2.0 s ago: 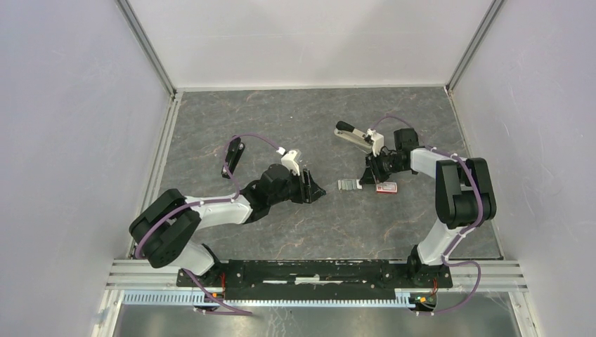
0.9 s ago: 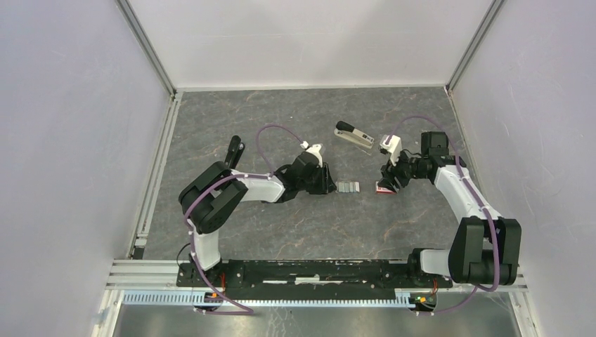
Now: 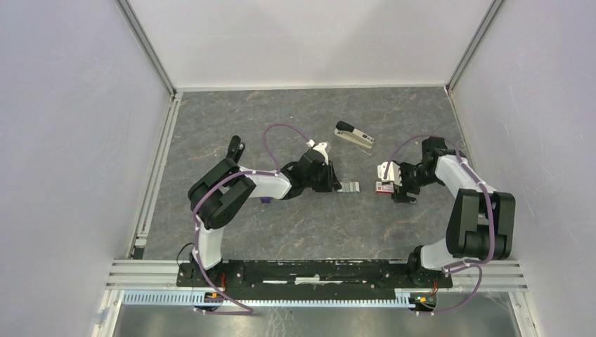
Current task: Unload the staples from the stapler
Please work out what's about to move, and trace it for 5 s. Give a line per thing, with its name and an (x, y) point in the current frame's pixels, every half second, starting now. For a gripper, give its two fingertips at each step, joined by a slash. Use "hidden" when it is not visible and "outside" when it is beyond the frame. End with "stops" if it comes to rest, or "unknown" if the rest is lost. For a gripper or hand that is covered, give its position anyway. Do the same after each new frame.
red and white staple box: (386, 187) (386, 187) (386, 187) (385, 189) (383, 190) (379, 190) (375, 191) (373, 191) (372, 193) stops
robot's right gripper: (395, 201)/(392, 179) (393, 194)/(390, 176) (391, 194)/(388, 181) (387, 194)/(385, 183) (383, 196)/(381, 186) (377, 197)/(376, 187) (374, 195)/(374, 186) (373, 195)/(373, 186) (374, 199)/(372, 189) (375, 202)/(373, 190) (376, 204)/(375, 192)

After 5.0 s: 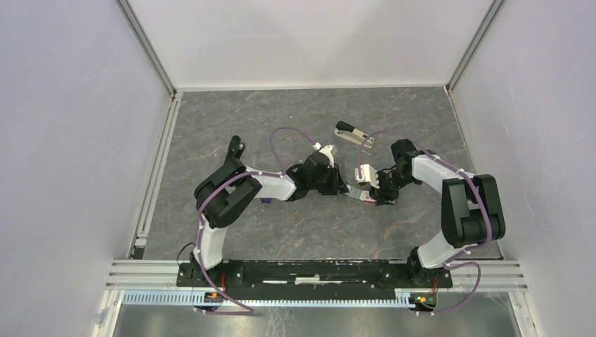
robot's left gripper: (345, 191)/(348, 191) (346, 191)/(348, 191) (347, 191)/(348, 191) (346, 193)/(347, 193) (345, 195)/(346, 195) (339, 198)/(340, 198) (330, 193)/(333, 193) (314, 188)/(317, 188) (303, 189)/(306, 189) (296, 188)/(300, 188) (280, 185)/(296, 186)
robot's right gripper: (376, 204)/(375, 192) (376, 206)/(375, 194) (377, 208)/(376, 196) (377, 209)/(377, 196) (377, 209)/(377, 196) (381, 201)/(384, 190) (389, 200)/(394, 187) (386, 214)/(388, 203) (382, 186)/(385, 175) (373, 195)/(379, 175) (377, 186)/(385, 163)

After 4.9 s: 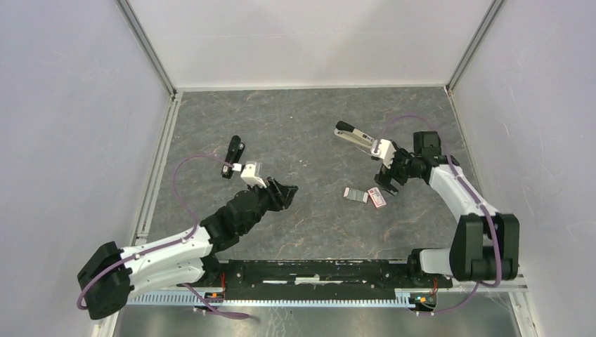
robot's left gripper: (285, 186)/(296, 186) (276, 181)/(296, 185) (284, 176)/(305, 183) (284, 175)/(306, 182) (284, 174)/(305, 181) (284, 173)/(305, 180) (281, 174)/(302, 181) (281, 176)/(301, 183) (283, 177)/(303, 184) stops
robot's right gripper: (378, 186)/(386, 163) (374, 200)/(383, 181) (374, 202)/(382, 186) (373, 203)/(383, 186) (374, 203)/(383, 188) (387, 205)/(394, 191) (396, 194)/(403, 180) (392, 198)/(399, 184) (392, 196)/(398, 185) (391, 190)/(397, 182) (392, 187)/(398, 179)

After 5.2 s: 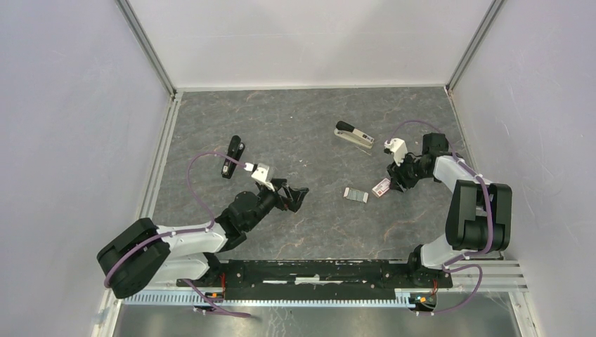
red and white staple box: (382, 187) (382, 187) (383, 187) (383, 187) (383, 187) (383, 186) (384, 185) (385, 184) (378, 180) (360, 189) (342, 198)
robot's left gripper: (287, 180)/(307, 188) (333, 178)/(342, 182) (379, 198)/(388, 195) (376, 196)/(385, 192) (373, 195)/(382, 191) (374, 194)/(379, 191) (377, 189)/(379, 187) (378, 186)/(378, 186) (371, 181)/(371, 181) (351, 178)/(351, 178) (336, 190)/(336, 190)
robot's right gripper: (390, 186)/(396, 178) (390, 180)/(398, 174) (403, 174)/(412, 169) (405, 172)/(414, 167) (405, 172)/(414, 167) (406, 172)/(415, 167) (406, 172)/(415, 167) (406, 173)/(415, 167) (403, 175)/(412, 168) (401, 175)/(410, 167) (399, 176)/(407, 167)

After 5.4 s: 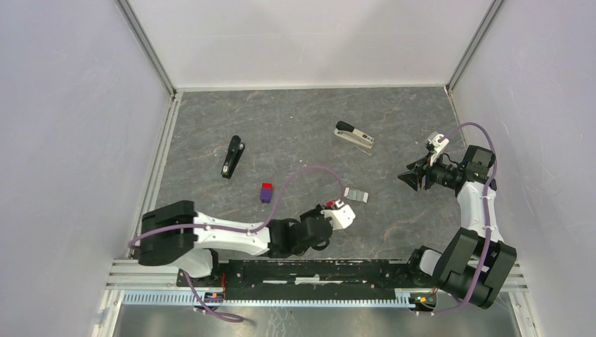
red and white staple box: (329, 206) (328, 207) (332, 210) (334, 212) (334, 212) (334, 212) (334, 213) (334, 213) (338, 218) (341, 222) (354, 219)
robot's left gripper: (322, 209)/(322, 209) (331, 214)/(331, 214) (327, 221)/(330, 235) (306, 206)/(322, 224) (302, 216)/(310, 219) (294, 203)/(301, 205) (279, 198)/(290, 200) stops
robot's right gripper: (399, 175)/(407, 166) (399, 175)/(407, 166) (398, 176)/(407, 167) (391, 182)/(401, 169) (374, 207)/(371, 179) (355, 213)/(339, 191) (340, 212)/(322, 196) (340, 215)/(324, 203) (340, 219)/(330, 211) (346, 225)/(338, 217) (356, 228)/(351, 218)

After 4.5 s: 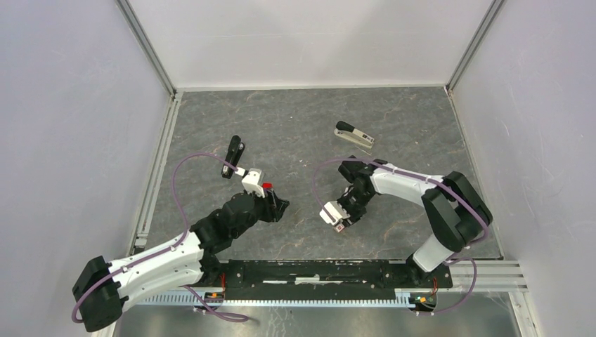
red and white staple box: (342, 222) (355, 219) (368, 215) (376, 208) (381, 202) (379, 201) (377, 200) stops
robot's left gripper: (276, 199)/(288, 201) (280, 201)/(291, 204) (288, 204)/(299, 208) (305, 198)/(316, 201) (325, 191)/(335, 192) (333, 187)/(341, 188) (338, 187)/(345, 188) (344, 188)/(349, 188) stops
robot's right gripper: (346, 225)/(339, 218) (358, 227)/(353, 218) (374, 219)/(371, 209) (384, 215)/(383, 205) (382, 207)/(383, 197) (379, 205)/(380, 195) (376, 206)/(377, 196) stops

